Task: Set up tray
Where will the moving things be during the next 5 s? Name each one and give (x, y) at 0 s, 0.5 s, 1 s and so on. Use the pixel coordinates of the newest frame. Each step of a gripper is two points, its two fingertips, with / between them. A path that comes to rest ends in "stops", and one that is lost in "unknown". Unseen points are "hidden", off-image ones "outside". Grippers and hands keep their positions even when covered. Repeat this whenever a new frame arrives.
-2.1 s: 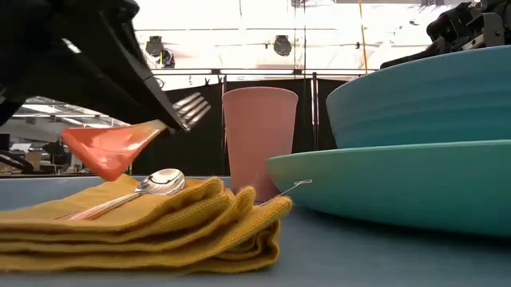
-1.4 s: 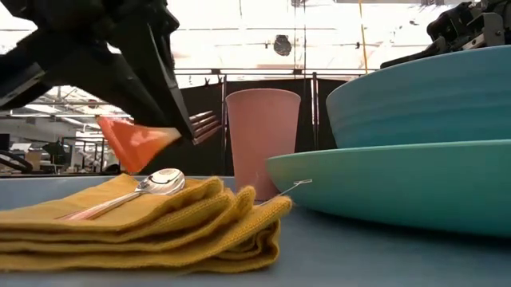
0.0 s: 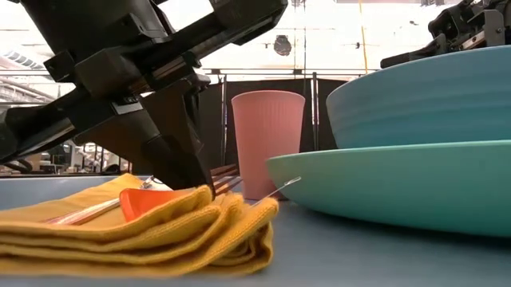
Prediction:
fork with orange handle: (180, 196) (168, 198) (146, 198) (134, 200) (128, 202) stops
yellow cloth napkin: (133, 230) (133, 230) (111, 231) (100, 231) (92, 227) stops
metal spoon: (123, 199) (123, 199) (116, 199) (114, 197) (114, 193) stops
robot's left gripper: (201, 206)/(202, 206) (190, 215)/(201, 210) (174, 214)/(195, 206) (157, 220)/(198, 205) (138, 191)/(177, 181) (121, 133)/(152, 124) outside/(8, 61) (40, 64)/(43, 60) (144, 91)/(143, 91) (91, 106)/(96, 105) (81, 127)/(85, 117)

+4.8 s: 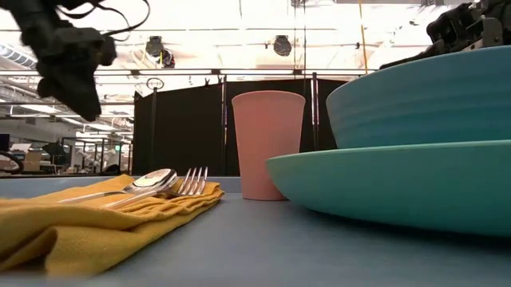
knife with cream handle: hidden hidden hidden hidden hidden hidden hidden hidden (53, 105) (51, 126) (49, 159)
robot's left gripper: (96, 122)/(101, 116) (25, 148)/(29, 132) outside outside outside outside outside outside outside/(7, 97) (14, 129)/(37, 123) outside

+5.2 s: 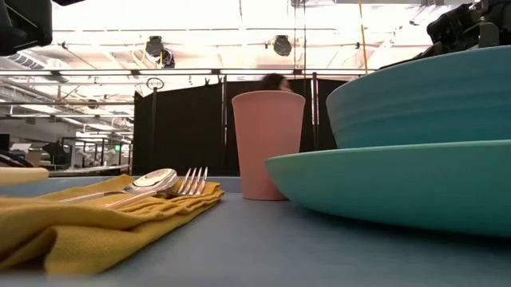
knife with cream handle: (48, 173) (42, 175) (44, 176) (49, 185) (54, 195) stops
robot's left gripper: outside outside outside outside outside outside (89, 46)/(92, 34) outside outside (216, 34)/(216, 34) (155, 48)/(155, 48)
robot's right gripper: (381, 74)/(381, 74) (381, 74)/(381, 74) (381, 74)/(381, 74) (381, 74)/(381, 74) (381, 74)/(381, 74) (381, 73)/(381, 73) (381, 73)/(381, 73) (381, 69)/(381, 69) (381, 63)/(381, 63) (381, 52)/(381, 52) (381, 72)/(381, 72)

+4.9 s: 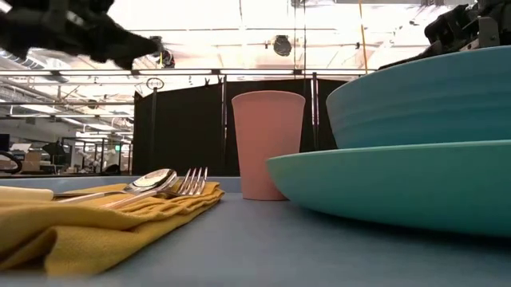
robot's left gripper: (162, 44)/(162, 44) (140, 79)/(140, 79) (124, 89)/(124, 89) (123, 95)/(123, 95) (123, 106)/(122, 105) (123, 106)/(121, 105) (121, 105)/(120, 105) (120, 101)/(117, 99) stops
robot's right gripper: (381, 72)/(381, 72) (382, 71)/(382, 71) (386, 79)/(386, 79) stops

